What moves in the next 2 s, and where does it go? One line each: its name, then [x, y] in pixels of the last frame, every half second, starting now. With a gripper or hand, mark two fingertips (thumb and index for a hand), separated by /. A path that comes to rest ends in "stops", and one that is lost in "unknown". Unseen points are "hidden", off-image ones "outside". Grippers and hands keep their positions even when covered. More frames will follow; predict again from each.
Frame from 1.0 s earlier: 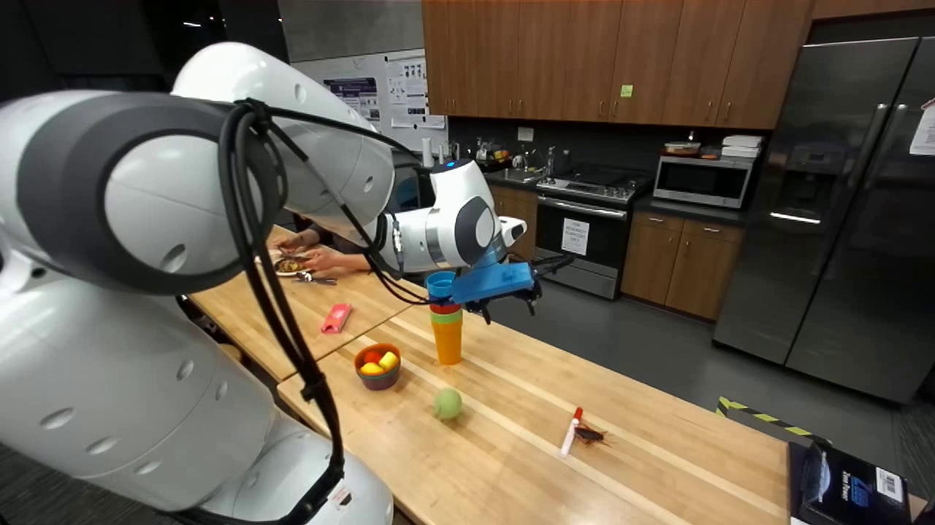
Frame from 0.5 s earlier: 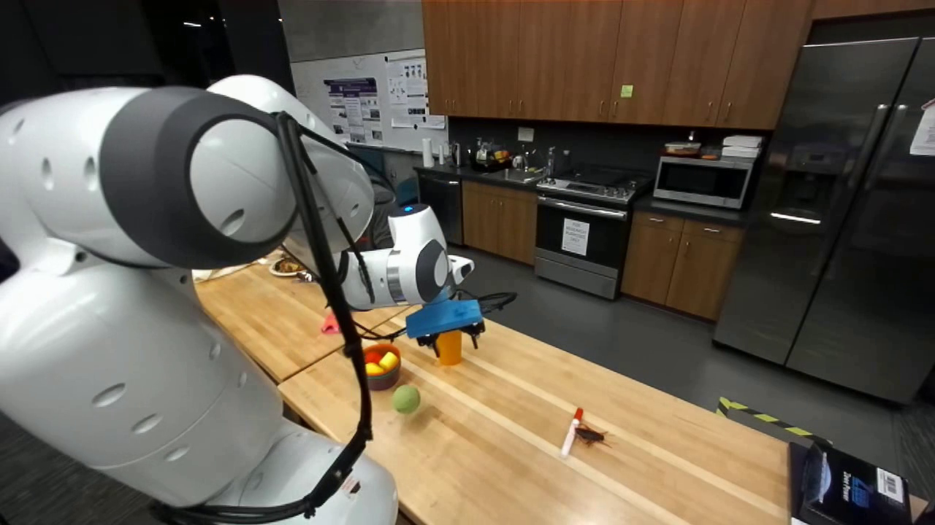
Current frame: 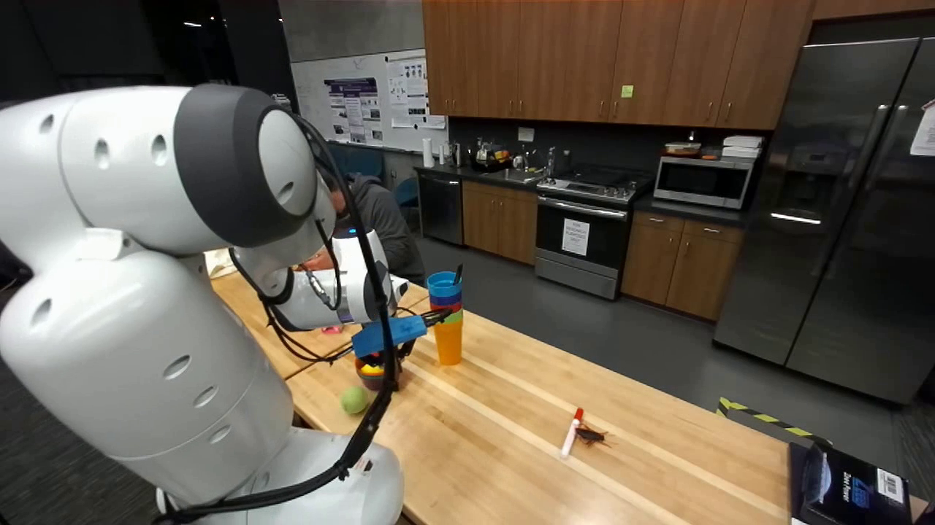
green ball: [354, 400] [327, 395] hidden hidden hidden
hand on the left: [283, 248]/[278, 251] [276, 237]/[271, 239] [274, 231]/[268, 232] [277, 239]/[271, 241] [279, 246]/[273, 249]
gripper: [401, 369]/[390, 373] [323, 362]/[322, 362] [222, 351]/[217, 354] [213, 412]/[201, 424] [217, 415]/[197, 435]

